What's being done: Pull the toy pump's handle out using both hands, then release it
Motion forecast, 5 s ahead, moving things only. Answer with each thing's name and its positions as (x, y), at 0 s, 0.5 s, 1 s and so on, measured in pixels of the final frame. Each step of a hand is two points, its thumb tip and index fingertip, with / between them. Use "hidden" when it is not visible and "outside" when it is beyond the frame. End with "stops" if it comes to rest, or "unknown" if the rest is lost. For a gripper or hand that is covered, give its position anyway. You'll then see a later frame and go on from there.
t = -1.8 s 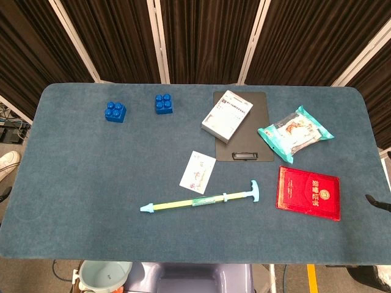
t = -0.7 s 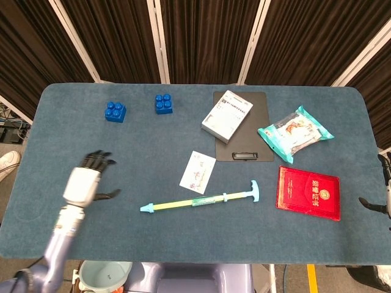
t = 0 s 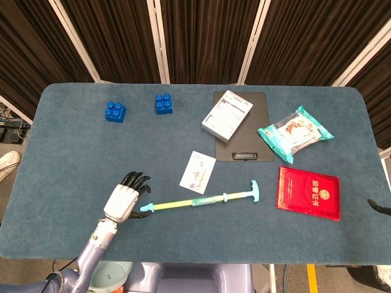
blue and yellow toy pump: (202, 201) (205, 198) (203, 190) (202, 184) (202, 185) (201, 185) (202, 184) (206, 187) (209, 193) stops
left robot hand: (152, 212)/(150, 192) (159, 214)/(158, 197) (158, 208)/(155, 195) (157, 204)/(153, 194) (157, 204)/(153, 194) (154, 203)/(151, 192) (157, 203)/(154, 193) (161, 206)/(158, 196) (163, 210)/(160, 200) (165, 211)/(161, 201) (166, 211)/(163, 201)
right robot hand: (368, 200)/(390, 156) (367, 200)/(390, 156) (359, 201)/(377, 160) (337, 201)/(347, 170) (294, 200)/(293, 186) (267, 203)/(265, 190) (250, 205)/(247, 193) (236, 199)/(233, 188) (236, 191)/(232, 179) (240, 189)/(236, 176) (244, 189)/(240, 177)

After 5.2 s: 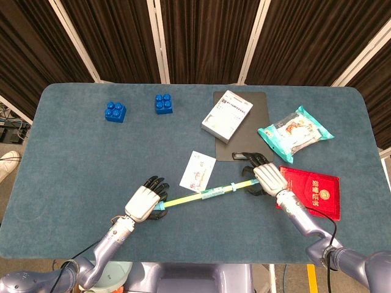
blue and yellow toy pump: (212, 193) (213, 192) (215, 195) (216, 190) (216, 184) (218, 177) (222, 172) (225, 170) (226, 171) (226, 176) (227, 178)
left robot hand: (167, 211)/(163, 201) (169, 209)/(165, 200) (169, 211)/(166, 201) (163, 209)/(160, 199) (156, 205)/(151, 196) (149, 204)/(144, 194) (147, 203)/(142, 194) (146, 204)/(141, 194) (144, 199)/(139, 185) (135, 195)/(133, 164) (92, 184)/(80, 144)
right robot hand: (246, 187)/(243, 176) (250, 187)/(249, 178) (254, 189)/(254, 181) (262, 183)/(265, 174) (272, 173)/(276, 164) (283, 160)/(290, 150) (295, 151)/(302, 142) (305, 145)/(311, 135) (305, 151)/(311, 138) (301, 170)/(304, 138) (314, 182)/(319, 140)

